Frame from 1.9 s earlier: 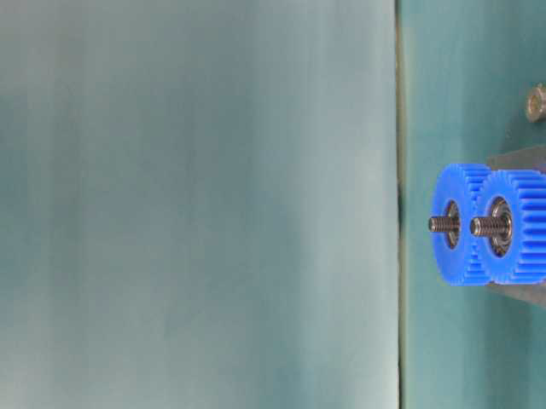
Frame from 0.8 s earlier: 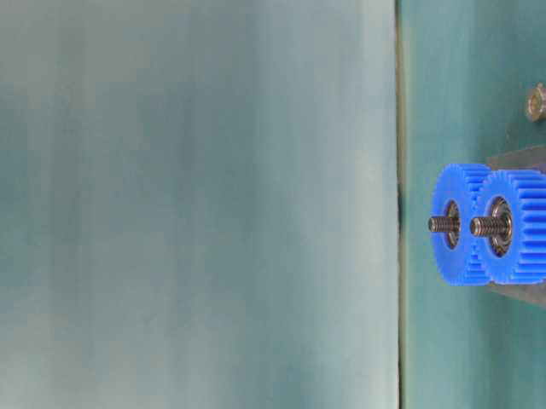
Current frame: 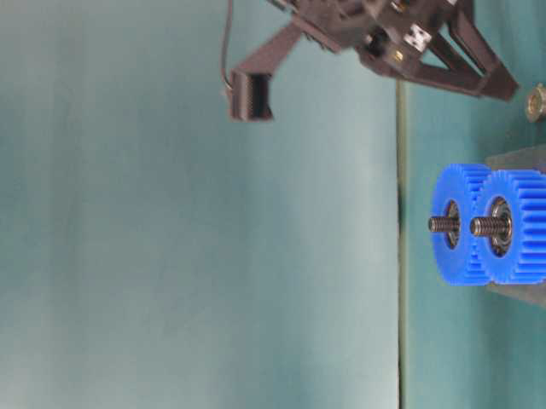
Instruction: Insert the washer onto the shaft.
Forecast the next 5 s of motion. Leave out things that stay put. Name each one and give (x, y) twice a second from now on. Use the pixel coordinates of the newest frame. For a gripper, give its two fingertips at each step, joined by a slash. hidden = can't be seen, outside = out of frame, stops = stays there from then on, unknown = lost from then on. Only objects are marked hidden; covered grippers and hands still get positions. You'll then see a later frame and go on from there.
metal washer: (537, 103) (537, 103) (537, 103) (482, 112) (439, 175) (422, 225) (429, 227) (434, 227) (450, 227) stops
black robot gripper: (514, 94)/(508, 90) (541, 99)/(535, 97) (544, 106)/(541, 103) (492, 113)/(486, 110) (449, 175)/(444, 172) (433, 226)/(428, 222) (440, 227)/(435, 224) (445, 227)/(439, 224) (454, 228)/(447, 225) (405, 194)/(400, 190) (506, 106)/(520, 89)

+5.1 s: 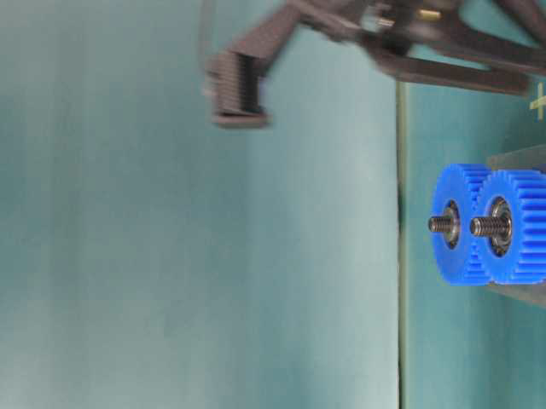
metal washer: hidden hidden hidden (451, 160) (454, 185) (459, 225) (466, 226) (479, 232) (479, 232) (494, 228) (499, 227)
black robot gripper: (528, 87)/(544, 67) (544, 83)/(544, 66) (544, 84)/(544, 78) (485, 136)/(481, 132) (466, 181)/(460, 177) (473, 220)/(467, 217) (479, 222)/(474, 218) (492, 230)/(486, 226) (492, 230)/(486, 226) (490, 236)/(484, 228) (455, 234)/(452, 227)

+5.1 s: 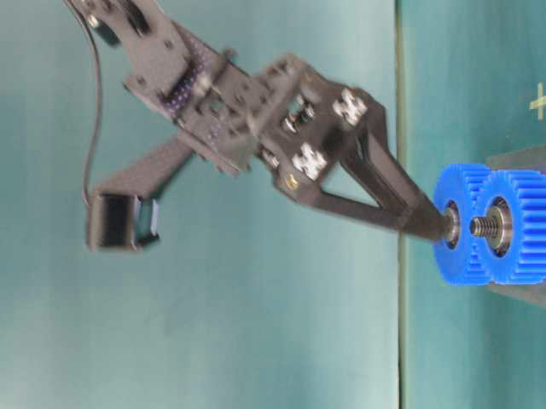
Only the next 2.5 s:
black robot gripper: (445, 233)/(444, 226) (377, 144)/(388, 133) (344, 69)/(358, 50) (325, 24)/(334, 2) (329, 14)/(336, 0) (345, 3)/(352, 0)

